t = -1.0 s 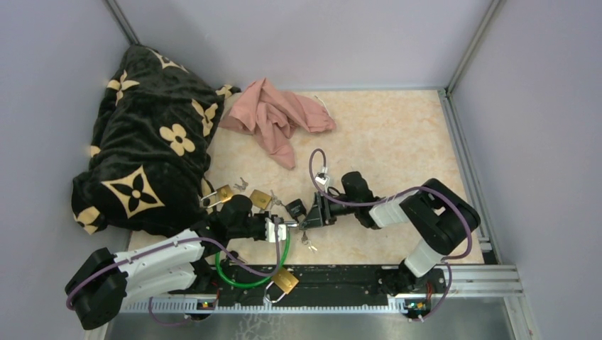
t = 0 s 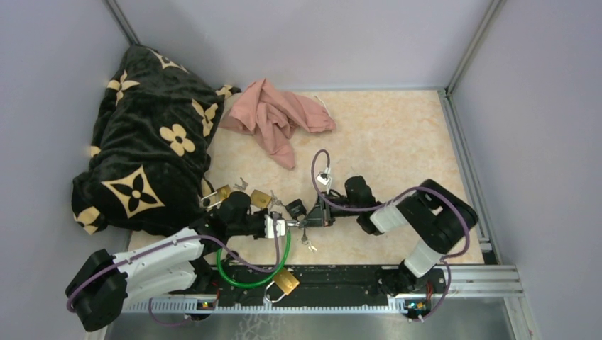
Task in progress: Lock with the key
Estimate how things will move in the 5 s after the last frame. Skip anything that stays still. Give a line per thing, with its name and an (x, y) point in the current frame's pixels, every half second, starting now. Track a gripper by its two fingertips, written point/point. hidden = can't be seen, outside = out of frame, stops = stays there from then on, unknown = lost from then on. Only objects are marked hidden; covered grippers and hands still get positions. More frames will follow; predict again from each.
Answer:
small silver keys: (304, 224) hidden hidden hidden (298, 214) (296, 216) (297, 218) (296, 217) (295, 217) (293, 216) hidden
robot's left gripper: (284, 221)/(284, 226) (283, 216)/(283, 221) (282, 215)/(282, 220) (281, 212)/(281, 217) (280, 208)/(280, 213) (278, 212)/(277, 216) (278, 212)/(277, 216) (277, 212)/(277, 216) (277, 213)/(277, 218) (276, 208)/(276, 212) (274, 208)/(274, 212)
robot's right gripper: (299, 224)/(299, 224) (297, 214)/(298, 213) (296, 211)/(296, 210) (297, 209)/(297, 209) (298, 209)/(298, 209) (303, 218)/(305, 203) (298, 198)/(301, 190) (293, 219)/(295, 214) (292, 219)/(293, 217) (300, 211)/(300, 210) (316, 204)/(317, 203)

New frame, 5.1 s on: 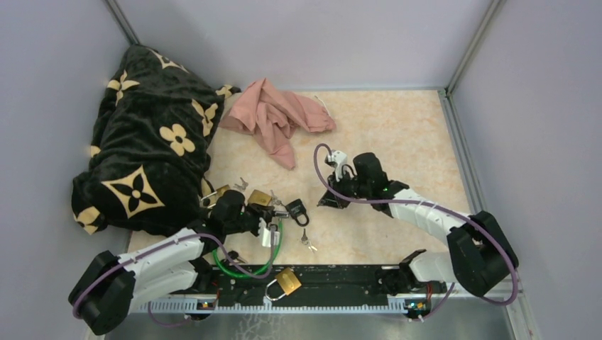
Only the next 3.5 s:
green cable lock: (248, 243) (260, 216) (257, 218) (257, 218) (257, 218) stops
large brass padlock: (284, 285) (284, 285) (284, 285) hidden hidden hidden hidden (285, 245)
black-headed keys: (235, 258) (244, 236) stops
robot's left gripper: (274, 208)/(273, 213) (283, 182)/(282, 186) (279, 164)/(280, 189) (236, 162)/(254, 184) (220, 168)/(243, 185) (221, 169)/(244, 186) (216, 174)/(240, 188) (213, 173)/(238, 185)
robot's right gripper: (321, 200)/(322, 200) (356, 190)/(357, 190) (336, 197)/(352, 190) (294, 284)/(286, 256) (282, 286)/(274, 266) (286, 258)/(285, 231) (356, 159)/(383, 154) (395, 181)/(420, 193)

